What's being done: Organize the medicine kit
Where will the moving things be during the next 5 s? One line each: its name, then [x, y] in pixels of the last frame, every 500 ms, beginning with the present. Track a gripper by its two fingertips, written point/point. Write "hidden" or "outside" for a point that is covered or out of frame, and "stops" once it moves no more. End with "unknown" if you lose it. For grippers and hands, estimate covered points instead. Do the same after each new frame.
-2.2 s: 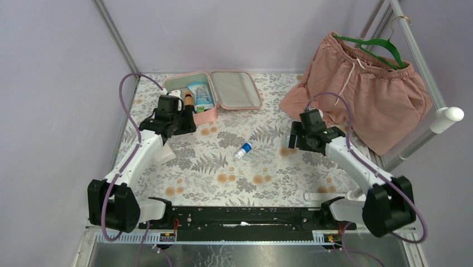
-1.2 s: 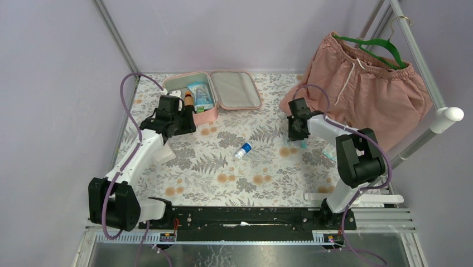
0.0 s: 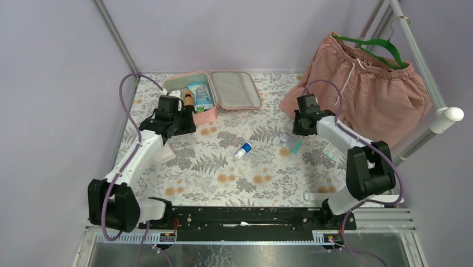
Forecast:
small clear bag with teal strip: [290, 143] [287, 143] [284, 143] [281, 149] [277, 155] [277, 155] [277, 155] [277, 154] [276, 148] [267, 138] [206, 117]
robot's left gripper: [183, 129]/[195, 127] [184, 135]/[197, 132] [186, 137]/[198, 134] [199, 142]/[212, 140] [253, 146]/[266, 152] [267, 147]/[279, 155] [266, 144]/[277, 150] [271, 146]/[279, 151] [274, 148]/[276, 149] [269, 129]/[270, 130] [193, 93]/[195, 92]
robot's right gripper: [296, 133]/[296, 133] [300, 138]/[300, 138] [297, 146]/[297, 146] [279, 155]/[279, 155] [298, 140]/[298, 140] [298, 143]/[302, 143] [299, 146]/[303, 146] [299, 148]/[303, 148] stops

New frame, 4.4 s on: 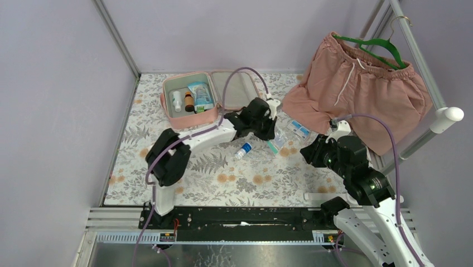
small clear bag with teal strip: [276, 142] [207, 113] [199, 143] [199, 144] [199, 144] [199, 143] [200, 140] [198, 90] [201, 97] stops
robot's left gripper: [272, 135]/[273, 135] [200, 92]/[203, 91] [187, 102]/[194, 100] [183, 141]/[193, 135] [185, 140]/[196, 134] [193, 138]/[195, 137] [196, 133]/[196, 133] [192, 82]/[192, 82] [182, 99]/[190, 94] [180, 113]/[189, 108] [180, 124]/[190, 119]
robot's right gripper: [300, 150]/[304, 150] [299, 151]/[304, 152] [299, 153]/[303, 154] [295, 154]/[299, 155] [293, 154]/[297, 154] [293, 154]/[297, 154] [293, 154]/[298, 155] [293, 154]/[298, 155] [295, 151]/[302, 153] [288, 131]/[303, 132] [283, 121]/[295, 122]

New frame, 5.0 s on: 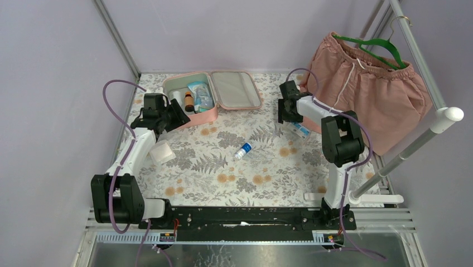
blue and white wipe packet: [300, 130] [302, 131] [298, 131] [261, 122] [250, 115] [247, 114] [246, 112] [226, 102] [211, 101] hidden hidden
robot's left gripper: [180, 124]/[190, 119] [180, 124]/[190, 119] [181, 124]/[190, 119] [212, 125]/[223, 125] [230, 130]/[244, 136] [240, 125]/[251, 130] [246, 126]/[246, 126] [214, 108]/[214, 108] [188, 94]/[197, 91] [210, 101]/[220, 100] [215, 108]/[224, 108]
robot's right gripper: [283, 122]/[295, 122] [290, 125]/[293, 124] [290, 122]/[290, 122] [260, 111]/[260, 111] [251, 105]/[251, 105] [250, 104]/[250, 104] [251, 105]/[252, 106] [276, 95]/[283, 104] [282, 135]/[291, 142] [284, 146]/[294, 152] [284, 150]/[294, 156]

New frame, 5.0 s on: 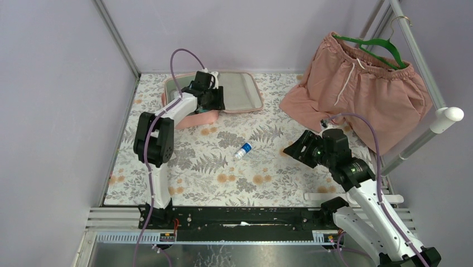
pink medicine kit case: [211, 99] [223, 109] [235, 119] [237, 123] [235, 124] stops
small clear bag with teal strip: hidden hidden [228, 122] [227, 123] [226, 126] [223, 129] stops
clear zip bag with teal edge: hidden hidden hidden hidden [336, 150] [335, 150] [335, 150] [334, 150] [334, 151] [333, 151] [321, 153]
robot's left gripper: [216, 108]/[224, 108] [233, 134]/[241, 136] [218, 127]/[235, 129] [199, 130]/[215, 127] [199, 139]/[215, 136] [199, 146]/[216, 143] [191, 119]/[209, 116] [188, 129]/[206, 126] [186, 129]/[204, 126] [183, 130]/[201, 126] [183, 130]/[200, 125]
robot's right gripper: [284, 150]/[294, 156] [288, 151]/[298, 158] [293, 151]/[306, 158] [271, 162]/[281, 165] [266, 157]/[275, 160] [263, 149]/[271, 152] [299, 134]/[311, 139] [327, 137]/[341, 145] [332, 136]/[346, 145] [327, 141]/[339, 149] [315, 148]/[323, 153]

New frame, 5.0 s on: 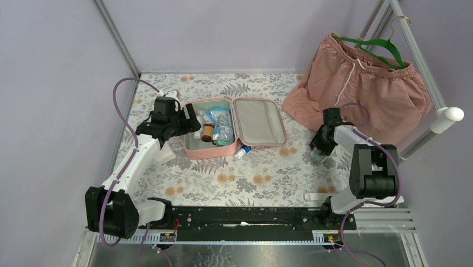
clear zip bag with teal edge: [320, 153] [287, 172] stops
robot's left gripper: [183, 130]/[200, 125] [182, 131]/[199, 126] [164, 129]/[181, 119] [193, 127]/[210, 124] [206, 133]/[223, 132] [208, 136]/[225, 136] [209, 139]/[226, 138] [209, 139]/[226, 139] [209, 133]/[227, 135] [229, 132]/[246, 147] [248, 142]/[263, 158]
robot's right gripper: [312, 149]/[320, 154] [279, 167]/[287, 170] [275, 155]/[284, 158] [280, 153]/[293, 158] [290, 137]/[301, 144] [285, 127]/[294, 132] [282, 125]/[286, 127] [283, 126]/[283, 127] [288, 120]/[288, 120] [287, 109]/[287, 109] [281, 107]/[281, 107]

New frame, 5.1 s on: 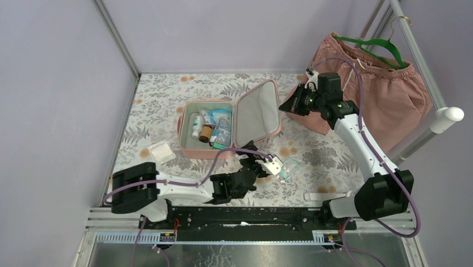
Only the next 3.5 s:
robot's left gripper: [251, 142]/[265, 156] [252, 140]/[258, 144] [252, 140]/[254, 141] [252, 140]/[253, 140] [250, 139]/[255, 141] [239, 135]/[263, 142] [232, 163]/[252, 173] [228, 158]/[247, 165]
robot's right gripper: [280, 108]/[280, 108] [279, 110]/[279, 110] [277, 106]/[287, 110] [273, 109]/[280, 113] [273, 111]/[275, 112] [274, 106]/[274, 106] [272, 97]/[273, 97] [270, 88]/[271, 88]

